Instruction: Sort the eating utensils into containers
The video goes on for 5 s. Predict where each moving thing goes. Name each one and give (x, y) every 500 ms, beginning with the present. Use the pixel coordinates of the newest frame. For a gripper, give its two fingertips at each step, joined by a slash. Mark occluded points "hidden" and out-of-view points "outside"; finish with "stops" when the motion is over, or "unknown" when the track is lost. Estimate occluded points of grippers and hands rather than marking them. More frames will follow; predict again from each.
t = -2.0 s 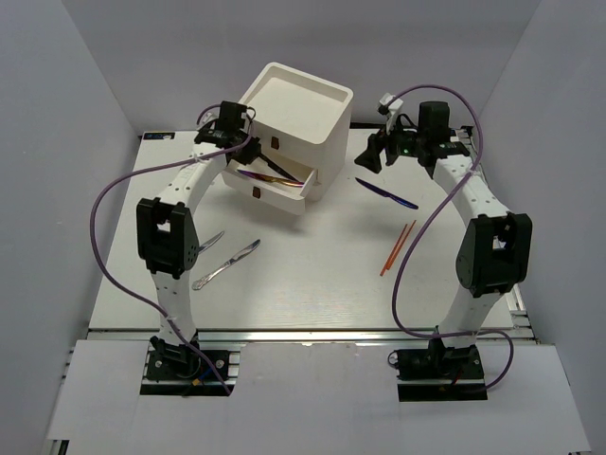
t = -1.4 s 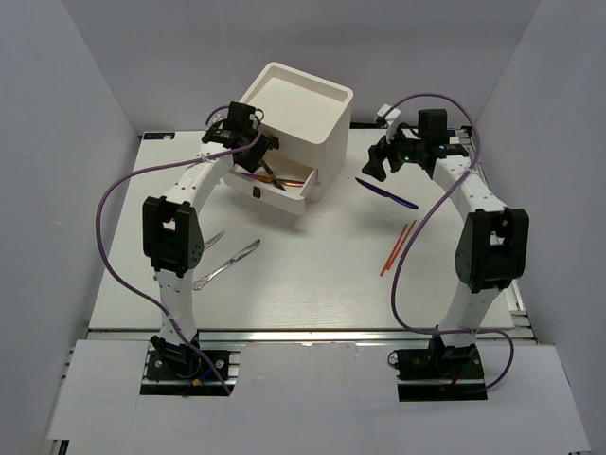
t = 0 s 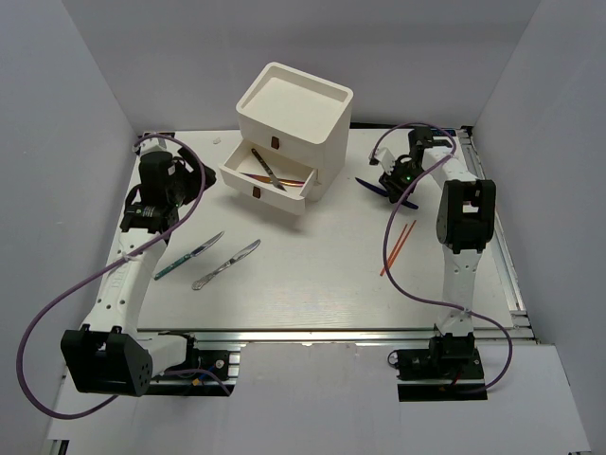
blue knife: (386, 193) (386, 194) (385, 191) (381, 177) (374, 151) (334, 142) (268, 146) (274, 162) (274, 179) stops
robot's left gripper: (189, 186)/(211, 171) (190, 191)/(212, 176) (191, 196)/(213, 180) (191, 199)/(212, 183) (190, 200)/(211, 184) (191, 199)/(211, 183) (190, 203)/(211, 187) (192, 208)/(211, 193) (195, 243)/(204, 225) (181, 265)/(182, 252) (182, 256)/(183, 242)
robot's right gripper: (393, 202)/(397, 193) (394, 198)/(395, 196) (393, 198)/(394, 195) (389, 184)/(391, 181) (384, 154)/(386, 151) (337, 145)/(338, 142) (276, 155)/(278, 152) (281, 169)/(284, 163) (276, 171)/(282, 154) (299, 164)/(302, 144) (305, 173)/(308, 153)

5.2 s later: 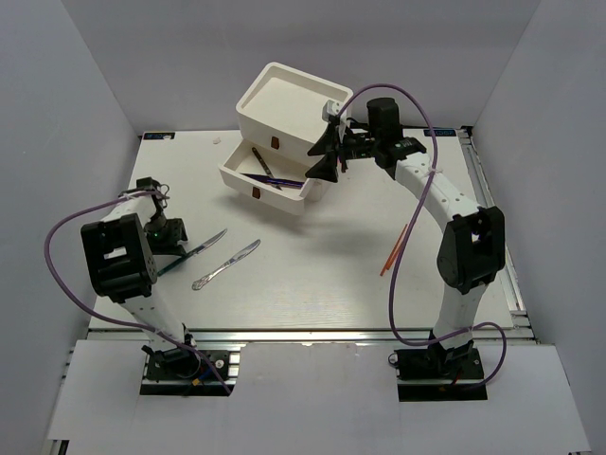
green-handled knife: (192, 252) (193, 252) (193, 252) (192, 252) (191, 229) (200, 191) (227, 154) (250, 153) (268, 167) (270, 175) (270, 175)
robot's left gripper: (184, 256)/(185, 241) (185, 252)/(185, 237) (190, 262)/(189, 248) (190, 255)/(190, 249) (188, 250)/(189, 247) (192, 188)/(193, 185) (242, 148)/(243, 145) (267, 156)/(269, 153) (269, 161)/(276, 151) (255, 153)/(266, 141) (175, 168)/(200, 151)
robot's right gripper: (305, 173)/(308, 153) (305, 174)/(308, 155) (306, 176)/(309, 156) (307, 178)/(310, 159) (307, 178)/(310, 159) (308, 183)/(309, 163) (312, 181)/(313, 159) (324, 172)/(328, 150) (324, 174)/(327, 152) (311, 186)/(309, 163) (271, 251)/(258, 228)

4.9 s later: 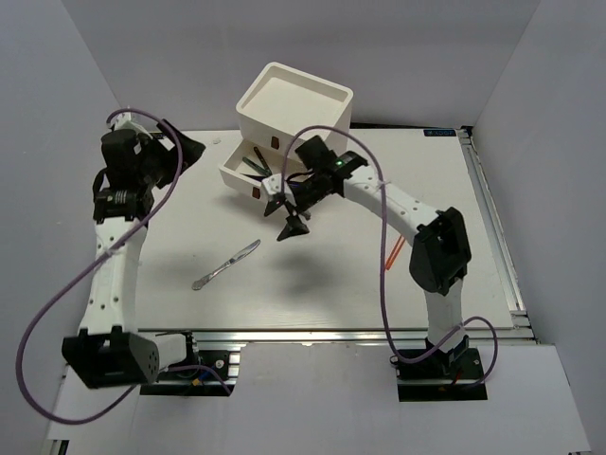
ornate silver knife: (226, 264) (226, 264) (226, 265) (227, 266) (257, 272) (290, 266) (319, 261) stops
robot's left gripper: (180, 163)/(203, 146) (168, 188)/(195, 172) (164, 202)/(193, 186) (162, 204)/(192, 188) (165, 208)/(194, 192) (176, 211)/(201, 195) (182, 211)/(206, 194) (180, 211)/(204, 193) stops
robot's right gripper: (276, 240)/(265, 216) (243, 284)/(228, 263) (226, 277)/(219, 258) (224, 269)/(223, 265) (257, 277)/(256, 274) (310, 266)/(309, 263) (318, 265)/(316, 257) (316, 265)/(314, 258) (314, 267)/(313, 258) (312, 268)/(310, 259) (310, 266)/(310, 264)

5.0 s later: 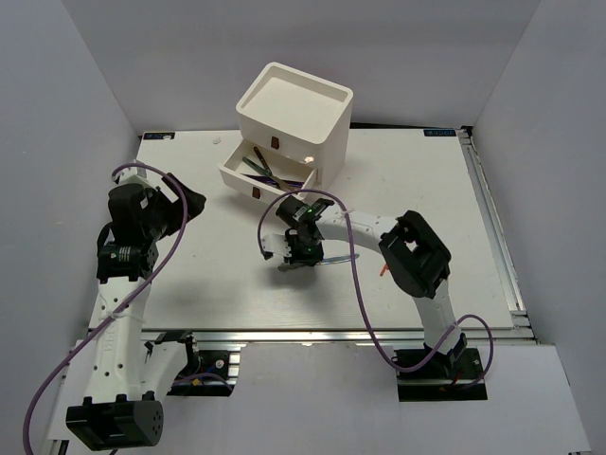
ornate silver knife: (318, 263) (317, 263) (291, 246) (255, 206) (250, 167) (270, 173) (270, 174) hidden hidden (279, 160) (279, 155)
robot's left gripper: (177, 214)/(202, 197) (177, 214)/(202, 197) (176, 213)/(202, 197) (166, 209)/(193, 193) (165, 208)/(192, 191) (168, 208)/(194, 190) (181, 213)/(203, 194) (183, 214)/(204, 194) (185, 216)/(206, 197) (187, 216)/(207, 197) (213, 217)/(220, 210)
robot's right gripper: (310, 266)/(310, 264) (309, 265)/(308, 263) (289, 254)/(288, 252) (251, 208)/(250, 206) (244, 167)/(244, 165) (272, 170)/(272, 168) (267, 169)/(267, 168) (258, 209)/(258, 209) (265, 207)/(268, 199) (261, 190)/(265, 181) (271, 138)/(280, 118)

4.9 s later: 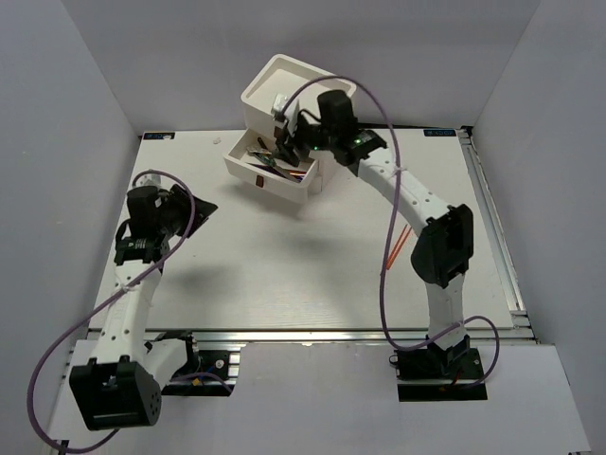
dark-handled knife: (271, 158) (271, 158) (271, 159) (285, 151) (283, 153) (282, 155) hidden hidden hidden hidden hidden
green-handled knife: (275, 166) (275, 166) (275, 167) (286, 159) (286, 161) (284, 163) hidden hidden hidden hidden hidden
ornate silver knife: (279, 155) (279, 155) (279, 155) (293, 148) (292, 150) (290, 152) hidden hidden hidden hidden hidden
white drawer cabinet: (298, 122) (298, 122) (298, 123) (315, 118) (312, 120) (310, 121) (307, 123) (304, 126) stops
white drawer with brown tab: (273, 166) (273, 166) (274, 168) (286, 160) (286, 162) (284, 164) (289, 159) (296, 152) stops
robot's left gripper: (207, 215)/(215, 206) (236, 212)/(241, 206) (260, 191)/(264, 186) (272, 178)/(276, 173) (272, 181)/(277, 177) (265, 184)/(272, 179) (265, 164)/(275, 159) (274, 147)/(282, 141) (279, 144)/(279, 144) (278, 143)/(278, 143) (264, 149)/(264, 149)
robot's right gripper: (270, 155)/(276, 138) (290, 135)/(301, 116) (297, 132)/(299, 127) (311, 126)/(313, 121) (308, 129)/(311, 125) (305, 131)/(308, 127) (304, 133)/(307, 129) (303, 134)/(305, 130) stops

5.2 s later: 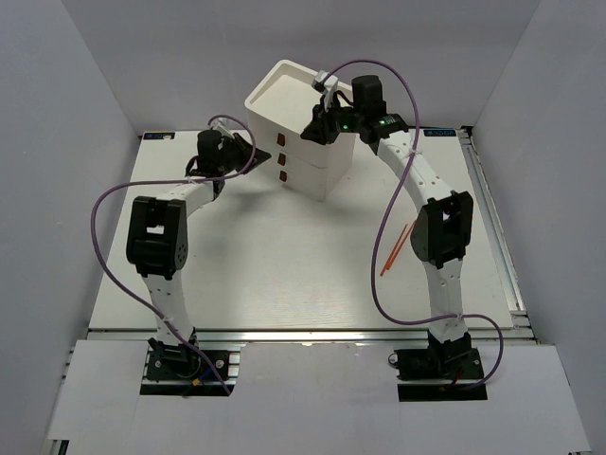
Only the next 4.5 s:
white drawer with brown tab: (295, 171) (295, 171) (295, 171) (295, 171) (295, 171) (294, 172) (286, 183) (279, 191) stops
robot's left gripper: (270, 156)/(270, 156) (279, 159)/(279, 158) (272, 177)/(280, 172) (276, 180)/(287, 180) (278, 178)/(283, 177) (282, 179)/(282, 179) (266, 198)/(266, 198) (255, 203)/(266, 203) (238, 177)/(262, 177) (220, 172)/(246, 171)
robot's right gripper: (300, 137)/(302, 133) (300, 137)/(302, 133) (300, 137)/(302, 133) (300, 137)/(302, 134) (299, 137)/(302, 133) (299, 137)/(302, 133) (300, 137)/(302, 134) (298, 140)/(302, 133) (299, 138)/(309, 119) (318, 164)/(315, 131)

